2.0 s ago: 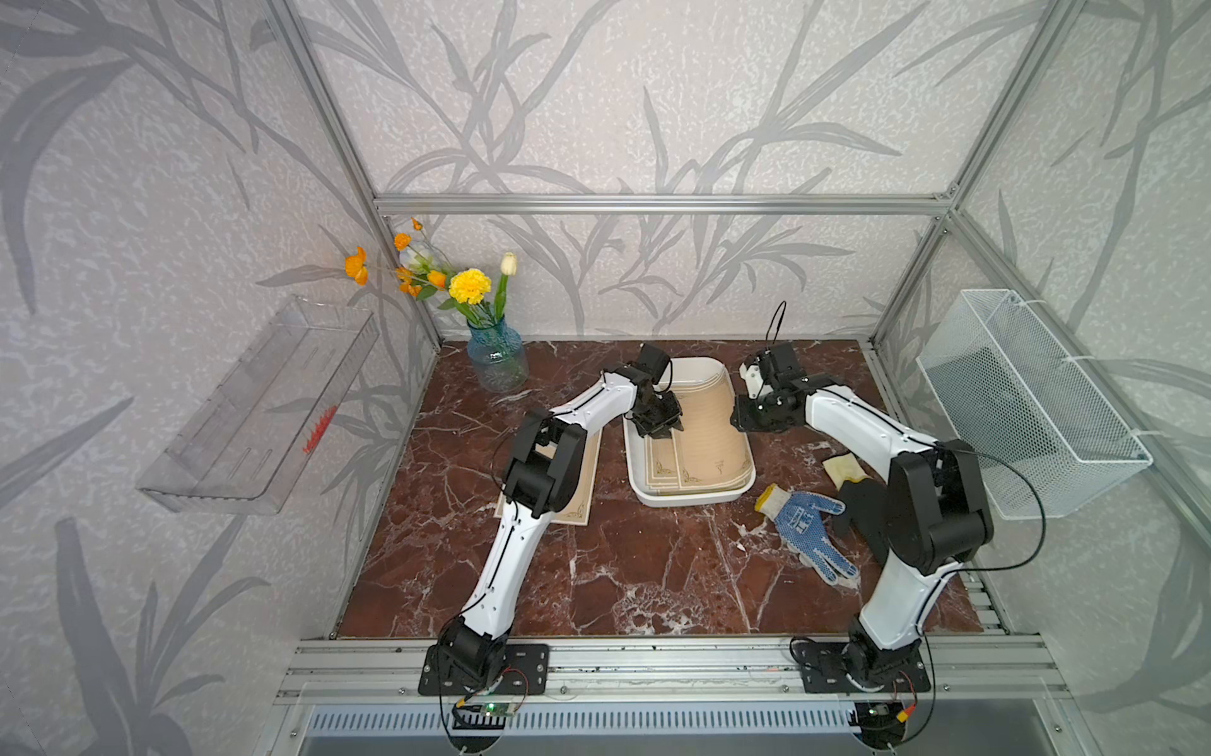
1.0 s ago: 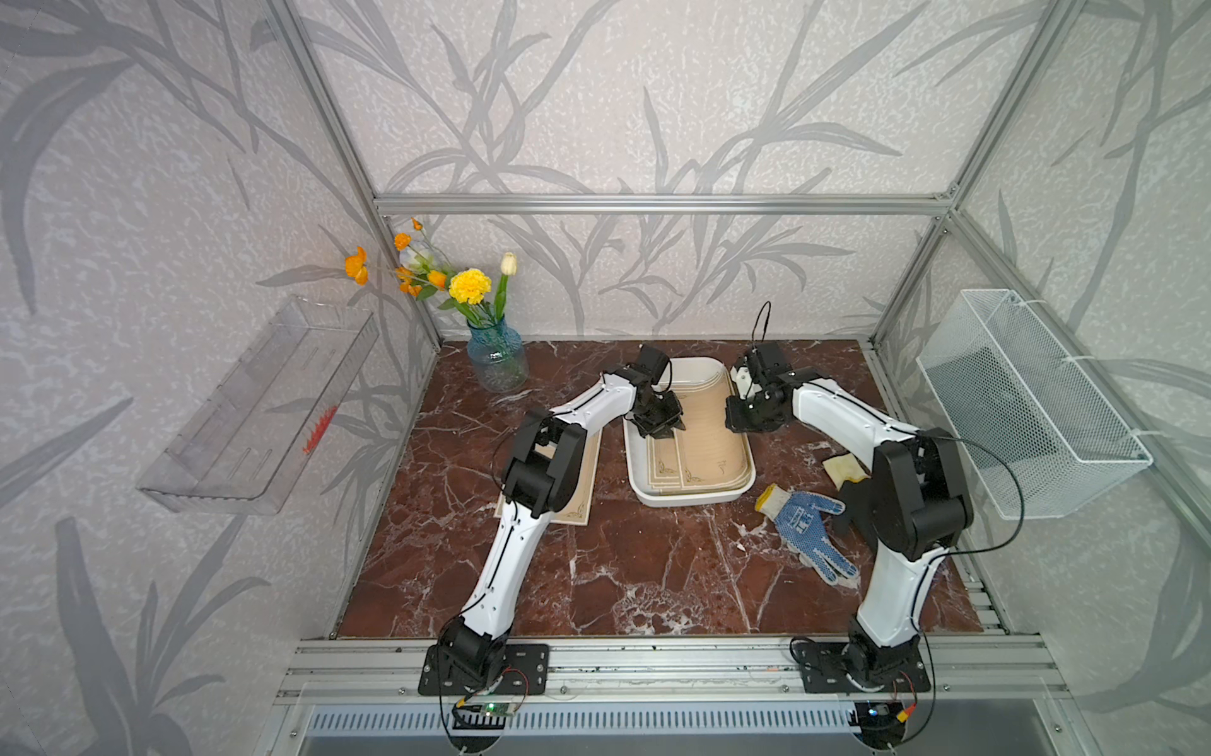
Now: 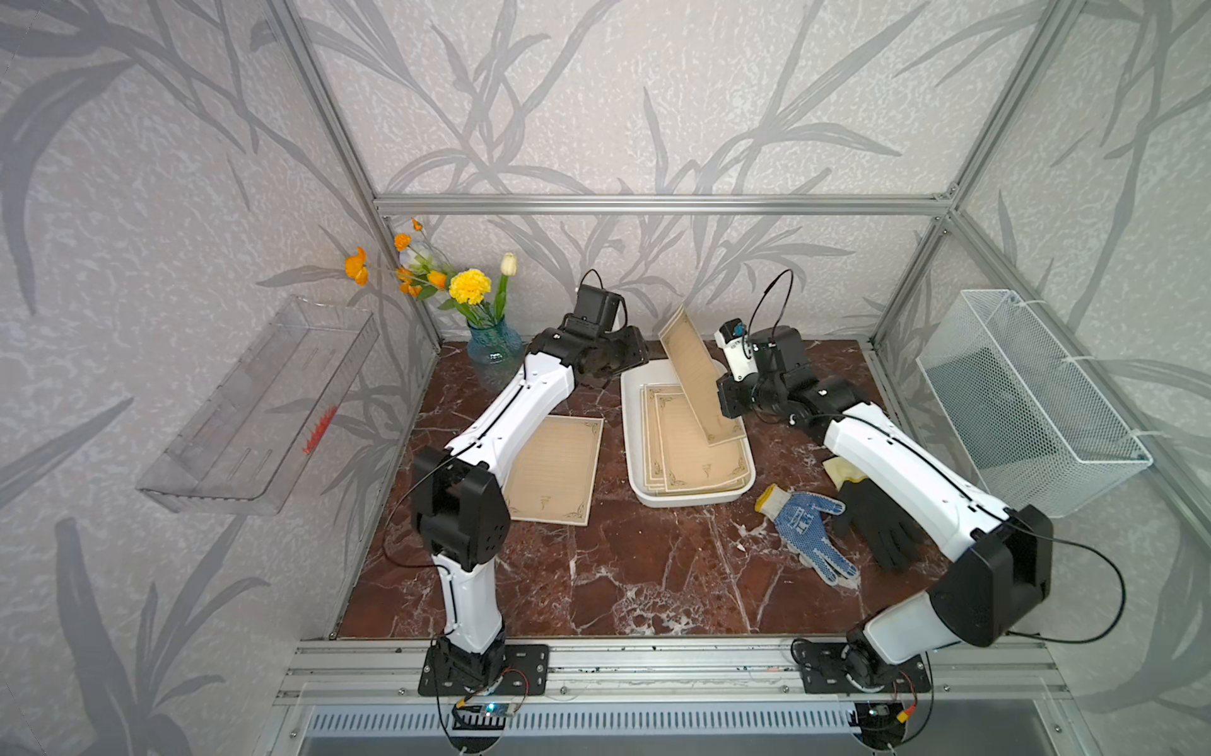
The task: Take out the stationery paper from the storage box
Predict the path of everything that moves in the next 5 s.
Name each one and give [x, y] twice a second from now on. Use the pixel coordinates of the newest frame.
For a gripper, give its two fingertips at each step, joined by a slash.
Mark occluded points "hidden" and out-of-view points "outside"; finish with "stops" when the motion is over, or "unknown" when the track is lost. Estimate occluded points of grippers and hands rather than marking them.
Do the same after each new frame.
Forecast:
beige lined stationery sheet: [700, 374] [691, 336] [684, 320] [686, 325] [683, 325] [682, 323] [658, 334] [577, 373] [562, 411] [561, 438] [562, 453]
robot's left gripper: [627, 356]/[647, 349] [601, 345]/[621, 340] [622, 344]/[635, 369] [611, 350]/[624, 380] [618, 351]/[621, 368] [620, 356]/[621, 361] [616, 344]/[616, 345] [547, 372]/[548, 372] [548, 418]/[549, 417] [552, 432]/[552, 432] [540, 438]/[541, 438]
robot's right gripper: [719, 383]/[720, 383] [730, 356]/[731, 355] [742, 357]/[742, 356] [752, 358]/[753, 357] [746, 359]/[746, 358] [743, 360]/[743, 359] [735, 365]/[739, 352] [717, 373]/[742, 352] [706, 373]/[731, 353] stops

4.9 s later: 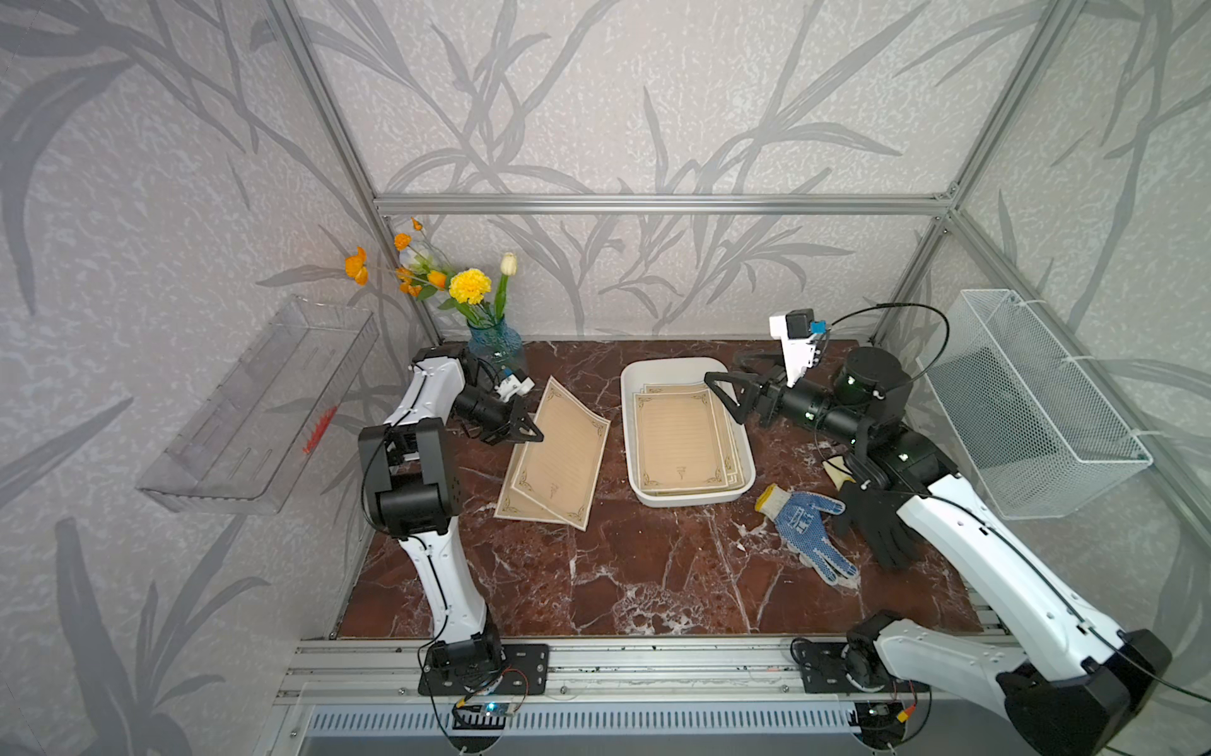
robot's left gripper: [542, 439]/[543, 438] [534, 451]/[535, 451] [523, 458]/[530, 455] [491, 463]/[506, 458] [499, 410]/[516, 407] [578, 398]/[599, 399] [601, 408]/[620, 406] [608, 419]/[626, 414] [611, 428]/[629, 420] stops
robot's right gripper: [707, 376]/[733, 358] [707, 377]/[735, 359] [708, 377]/[736, 361] [718, 373]/[752, 359] [728, 393]/[759, 385] [719, 414]/[748, 409] [714, 428]/[743, 425] [705, 433]/[733, 431] stops

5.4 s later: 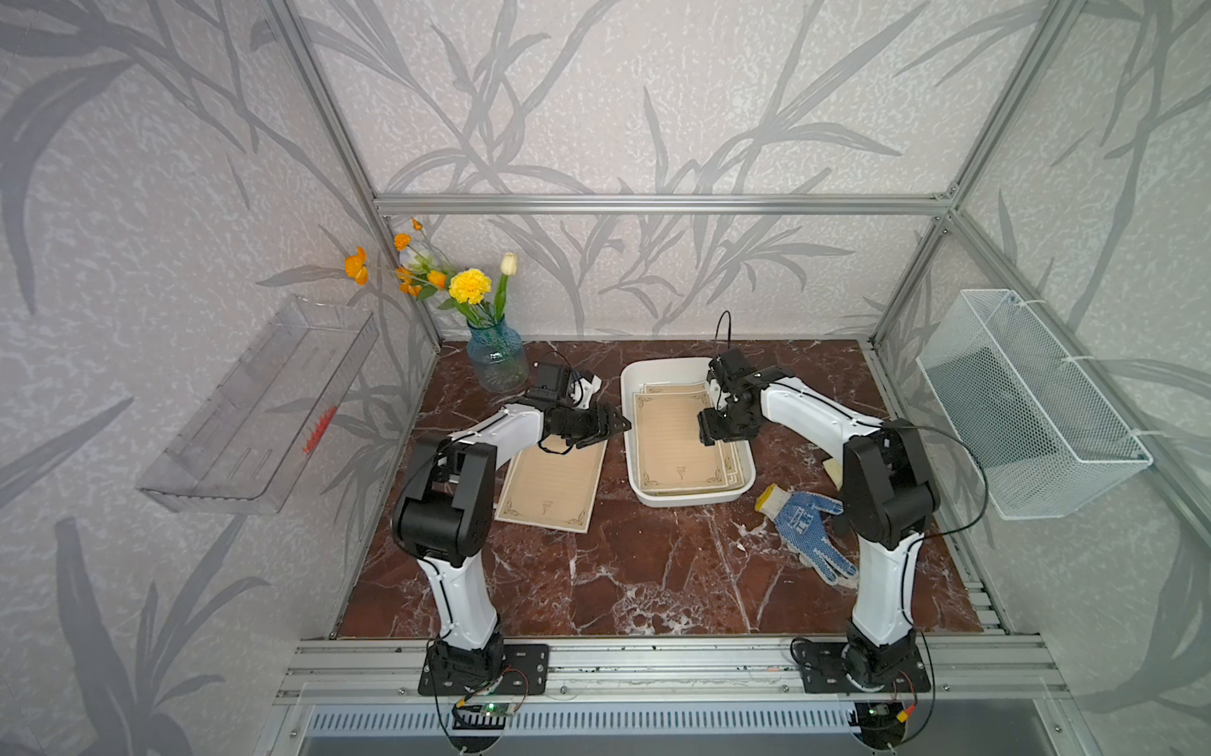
robot's right gripper: [702, 439]/[728, 435] [700, 442]/[723, 439] [694, 446]/[720, 441] [694, 445]/[720, 440] [690, 446]/[717, 443] [692, 444]/[711, 443] [688, 429]/[702, 429] [685, 429]/[698, 430] [691, 432]/[702, 433] stops

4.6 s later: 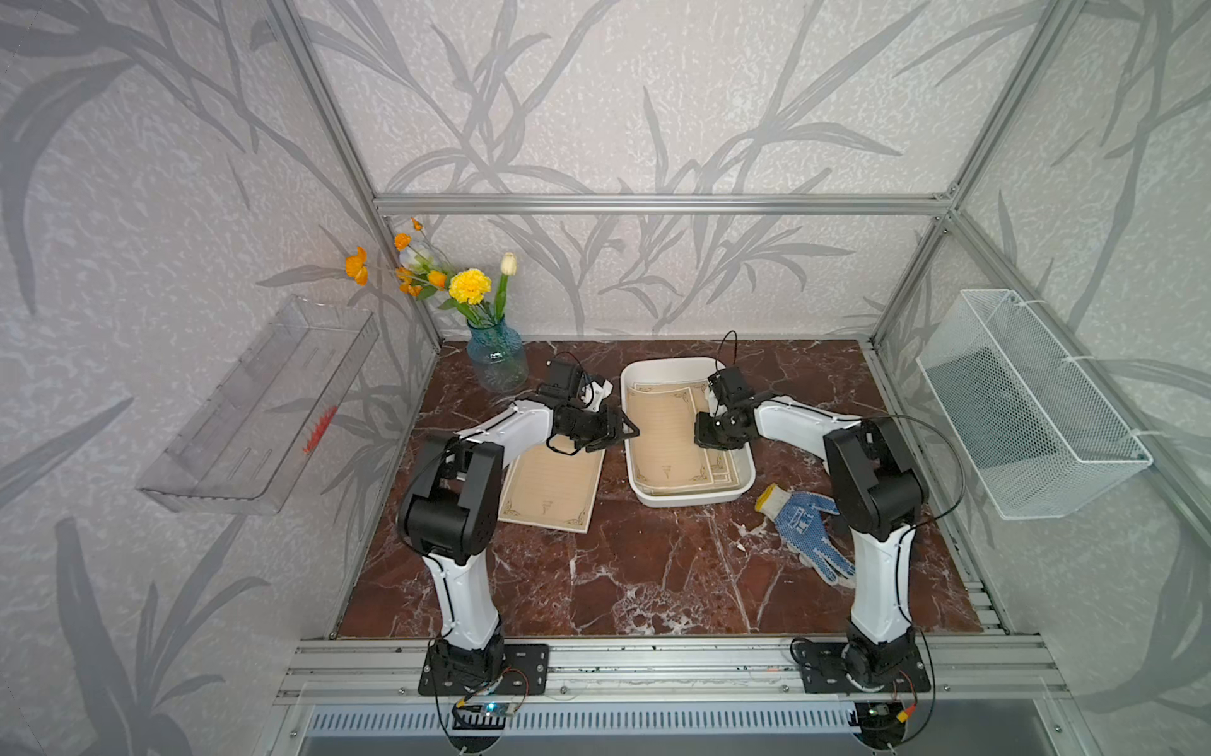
beige lined stationery sheet: [664, 437] [664, 437] [672, 421] [675, 371] [673, 335] [657, 349] [644, 361] [617, 379] [579, 407] [566, 431] [563, 449]
robot's left gripper: [619, 441]/[638, 433] [619, 442]/[638, 434] [589, 397]/[614, 395] [580, 374]/[606, 378] [608, 355]/[625, 369] [632, 368]/[635, 377] [610, 377]/[610, 379] [577, 377]/[578, 378] [558, 419]/[559, 420] [560, 436]/[560, 435] [550, 444]/[550, 444]
robot's right gripper: [695, 440]/[703, 442] [698, 437]/[699, 437] [697, 413]/[698, 412] [715, 371]/[716, 371] [748, 351]/[749, 350] [732, 362]/[733, 361] [721, 373]/[738, 355] [702, 355]/[728, 339] [699, 362]/[728, 348] [702, 372]/[730, 356] [702, 377]/[730, 361]

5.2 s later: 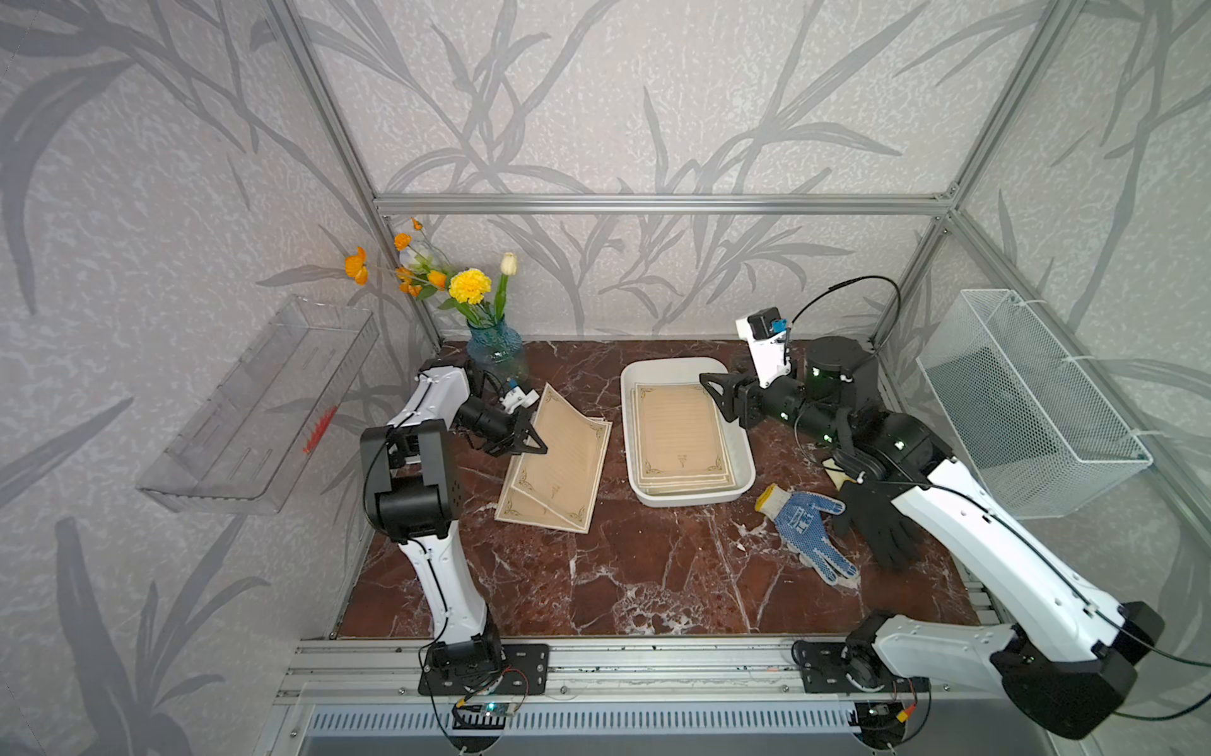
robot's left gripper: [546, 452]/[546, 451] [538, 465]/[539, 465] [522, 470]/[532, 467] [488, 459]/[509, 455] [491, 429]/[517, 428] [570, 400]/[596, 407] [578, 392]/[603, 395] [577, 396]/[603, 398] [587, 412]/[611, 411] [607, 423]/[631, 419] [609, 427]/[629, 423]
robot's right gripper: [702, 377]/[730, 361] [702, 379]/[730, 363] [702, 380]/[730, 364] [708, 384]/[738, 368] [725, 387]/[758, 372] [722, 401]/[751, 393] [719, 412]/[747, 406] [719, 419]/[747, 412] [709, 421]/[734, 415] [704, 421]/[724, 416] [702, 428]/[724, 423]

